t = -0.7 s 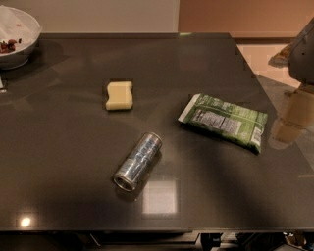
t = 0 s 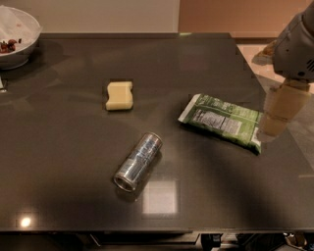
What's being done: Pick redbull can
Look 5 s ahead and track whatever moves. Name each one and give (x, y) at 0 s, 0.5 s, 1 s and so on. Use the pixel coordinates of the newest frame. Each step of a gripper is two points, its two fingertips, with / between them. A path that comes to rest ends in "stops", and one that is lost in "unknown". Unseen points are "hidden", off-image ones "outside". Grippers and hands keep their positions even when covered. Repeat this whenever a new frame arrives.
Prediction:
silver Red Bull can: (138, 161) (138, 161) (138, 161) (138, 161) (138, 161) (138, 161) (138, 161) (138, 161) (138, 159) (138, 152) (141, 131)
robot gripper: (254, 61)/(262, 140) (217, 64)/(236, 139) (180, 68)/(210, 138) (147, 76)/(189, 143) (124, 95)/(176, 157) (114, 114)/(174, 172) (111, 130)/(169, 179) (116, 147)/(157, 182) (124, 151)/(149, 174) (128, 143)/(148, 162) (132, 123)/(152, 142)

